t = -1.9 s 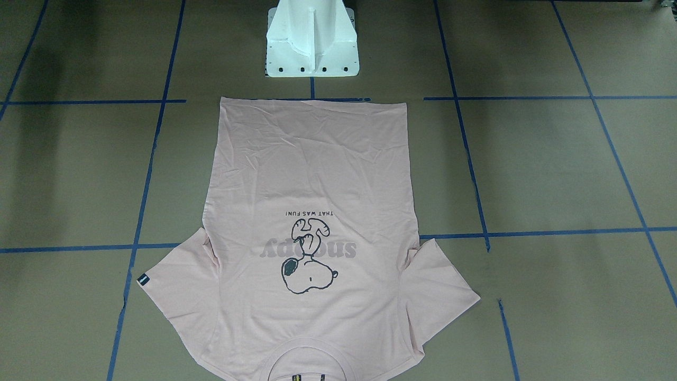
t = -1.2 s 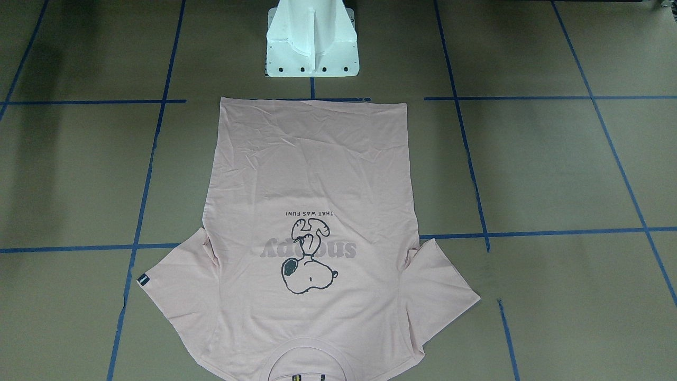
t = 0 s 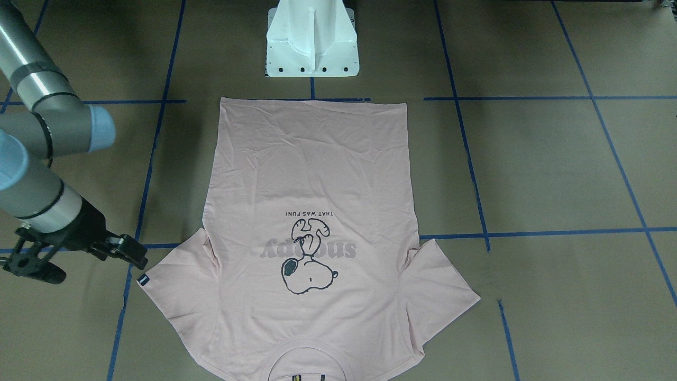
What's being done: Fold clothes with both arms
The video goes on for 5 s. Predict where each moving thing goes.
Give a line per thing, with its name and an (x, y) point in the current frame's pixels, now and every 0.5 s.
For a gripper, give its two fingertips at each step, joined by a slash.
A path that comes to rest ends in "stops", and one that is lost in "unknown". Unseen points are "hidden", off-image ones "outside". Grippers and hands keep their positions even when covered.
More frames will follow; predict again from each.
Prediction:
robot's left gripper: outside outside outside outside outside outside outside outside/(637, 147) (565, 230)/(526, 226) (501, 287)/(466, 288) (487, 303)/(464, 303)
robot's right gripper: (141, 263)/(104, 256) (161, 292)/(133, 280) (155, 291)/(132, 280) (151, 284)/(146, 282) (162, 283)/(161, 282) (219, 286)/(218, 285) (253, 296)/(247, 293) (261, 283)/(231, 271) (237, 239)/(204, 230) (227, 214)/(195, 208) (226, 213)/(194, 207)

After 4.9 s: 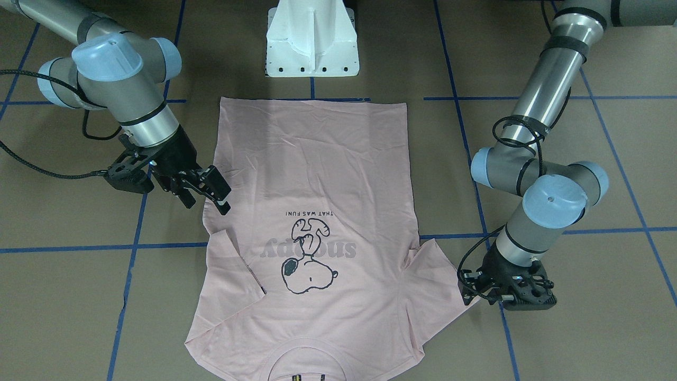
robot's left gripper: (488, 303)/(465, 303) (483, 304)/(466, 304) (461, 303)/(461, 303) (403, 293)/(403, 293) (378, 305)/(377, 305) (369, 274)/(348, 273) (377, 209)/(356, 204) (379, 179)/(358, 176) (378, 173)/(350, 167) stops
robot's right gripper: (226, 213)/(194, 207) (228, 214)/(195, 208) (224, 217)/(191, 210) (218, 223)/(185, 217) (215, 227)/(182, 220) (227, 216)/(194, 210) (248, 145)/(218, 135) (240, 107)/(217, 95) (235, 106)/(215, 94) (233, 107)/(217, 97) (226, 101)/(226, 101)

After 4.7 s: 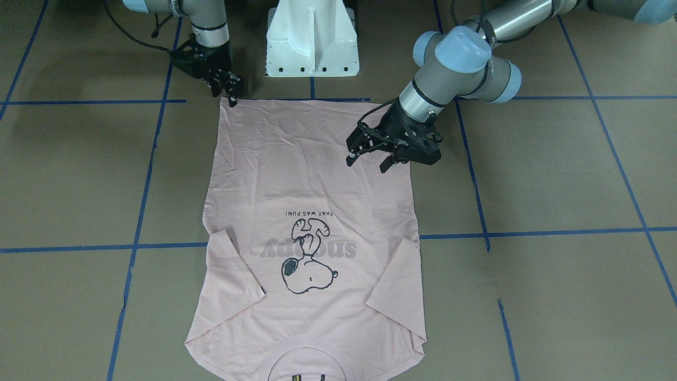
pink Snoopy T-shirt: (311, 244) (311, 244) (311, 244) (311, 244) (311, 244) (311, 244) (311, 244) (311, 244) (311, 240) (312, 227) (313, 213)
robot's left gripper: (378, 172)/(348, 166) (378, 166)/(349, 161) (389, 124)/(360, 120) (406, 107)/(380, 109) (412, 105)/(388, 108) (410, 101)/(388, 105) (410, 102)/(390, 106) (409, 104)/(392, 107) (399, 105)/(399, 105) (395, 86)/(395, 86) (389, 50)/(388, 50)
robot's right gripper: (228, 105)/(221, 101) (228, 99)/(227, 99) (229, 96)/(229, 96) (229, 96)/(228, 96) (229, 96)/(229, 96) (230, 96)/(229, 96) (229, 96)/(229, 96) (228, 97)/(228, 96) (227, 97)/(227, 97) (220, 91)/(219, 90) (207, 67)/(207, 67)

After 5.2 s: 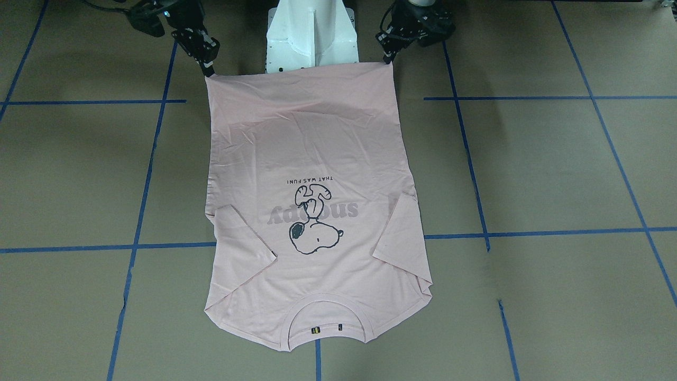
pink Snoopy T-shirt: (313, 207) (315, 228) (317, 248) (318, 254) stops
robot's left gripper: (387, 65)/(386, 65) (402, 155)/(402, 155) (438, 233)/(438, 233) (438, 267)/(438, 268) (437, 281)/(436, 281) (434, 283)/(433, 283) (434, 277)/(425, 280) (424, 258)/(415, 260) stops
robot's right gripper: (210, 78)/(210, 78) (218, 160)/(218, 160) (199, 244)/(199, 244) (209, 293)/(208, 293) (210, 306)/(210, 306) (210, 308)/(209, 308) (227, 304)/(202, 290) (208, 229)/(183, 215) (222, 202)/(203, 187) (223, 198)/(206, 185) (216, 196)/(211, 191)

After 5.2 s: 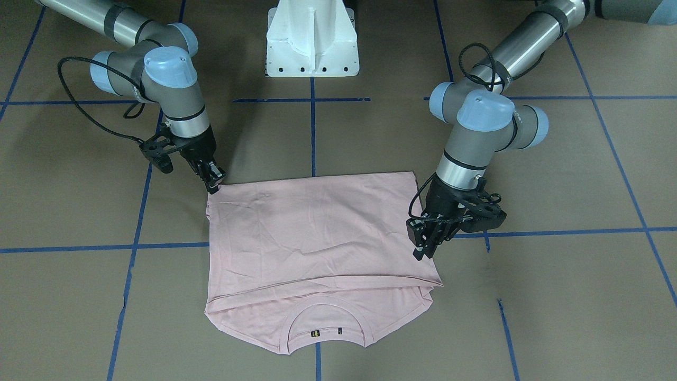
pink Snoopy T-shirt: (318, 259) (296, 217) (275, 177) (269, 161) (264, 147) (264, 147) (264, 147) (264, 147) (264, 147) (270, 153) (295, 179)
robot's left gripper: (426, 258)/(416, 260) (420, 252)/(411, 254) (408, 220)/(396, 221) (394, 184)/(382, 185) (386, 144)/(364, 150) (387, 137)/(369, 142) (382, 135)/(365, 140) (382, 137)/(367, 142) (381, 140)/(370, 144) (375, 142)/(375, 142) (396, 167)/(396, 167)
robot's right gripper: (214, 193)/(213, 192) (212, 148)/(212, 148) (226, 57)/(225, 56) (232, 39)/(217, 32) (230, 60)/(207, 48) (216, 86)/(195, 74) (222, 96)/(201, 83) stops

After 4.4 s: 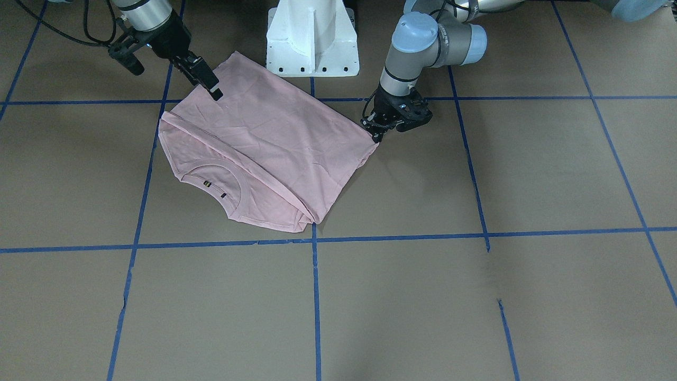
pink Snoopy T-shirt: (264, 147) (290, 174) (315, 200) (340, 227) stops
robot's left gripper: (375, 142)/(375, 142) (390, 157)/(390, 157) (413, 241)/(413, 241) (434, 316)/(432, 316) (462, 288)/(436, 293) (469, 253)/(443, 258) (466, 250)/(441, 255) (464, 249)/(439, 254) stops
robot's right gripper: (219, 99)/(198, 85) (219, 99)/(198, 85) (219, 100)/(199, 86) (219, 106)/(199, 92) (258, 125)/(234, 112) (296, 117)/(263, 112) (309, 123)/(275, 122) (309, 129)/(276, 128) (301, 131)/(268, 130) (260, 125)/(225, 122) (272, 128)/(236, 127)

